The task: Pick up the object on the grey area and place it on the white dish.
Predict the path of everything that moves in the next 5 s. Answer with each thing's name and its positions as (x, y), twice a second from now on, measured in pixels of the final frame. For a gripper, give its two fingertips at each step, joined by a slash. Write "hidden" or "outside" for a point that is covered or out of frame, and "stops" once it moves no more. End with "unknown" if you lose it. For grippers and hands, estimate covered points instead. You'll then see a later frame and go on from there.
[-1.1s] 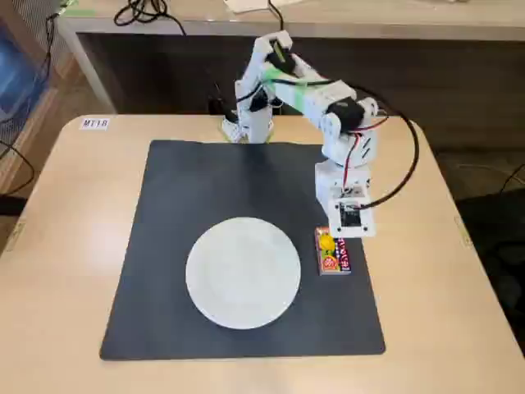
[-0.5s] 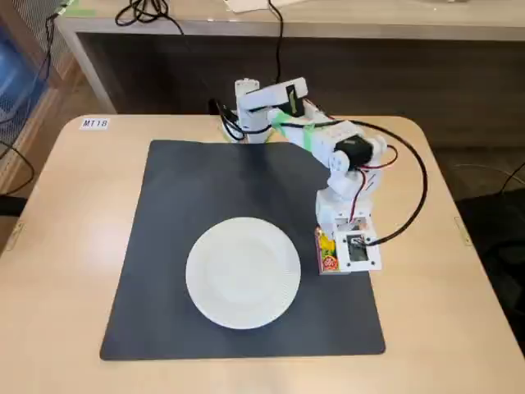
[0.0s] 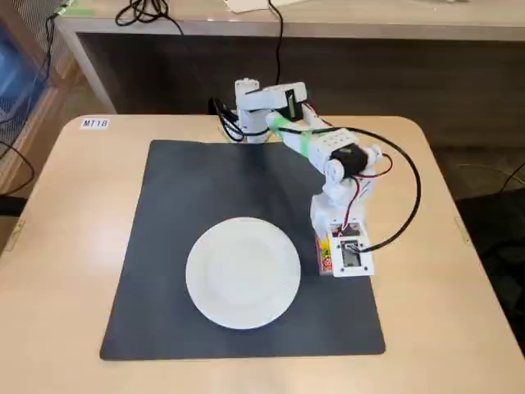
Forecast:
colorful candy box: (332, 250) (332, 250) (333, 251) (335, 252) (330, 255) (293, 262) (256, 257) (247, 249) stops
gripper: (326, 237)/(361, 237) (316, 242)/(356, 243) (311, 242)/(349, 243) (319, 245)/(344, 245) (325, 247)/(346, 248) (290, 254)/(309, 265) (252, 244)/(255, 262) (249, 235)/(250, 252) (250, 236)/(252, 268) (252, 233)/(254, 264) (240, 157)/(240, 157)

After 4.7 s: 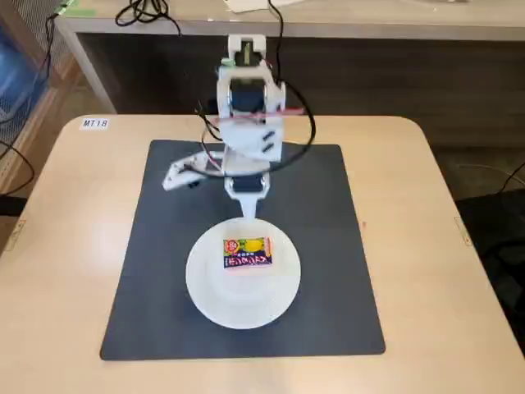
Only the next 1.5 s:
gripper: (251, 216)/(250, 219) (242, 162)/(242, 162) (239, 182)/(239, 182) (239, 185)/(239, 187)

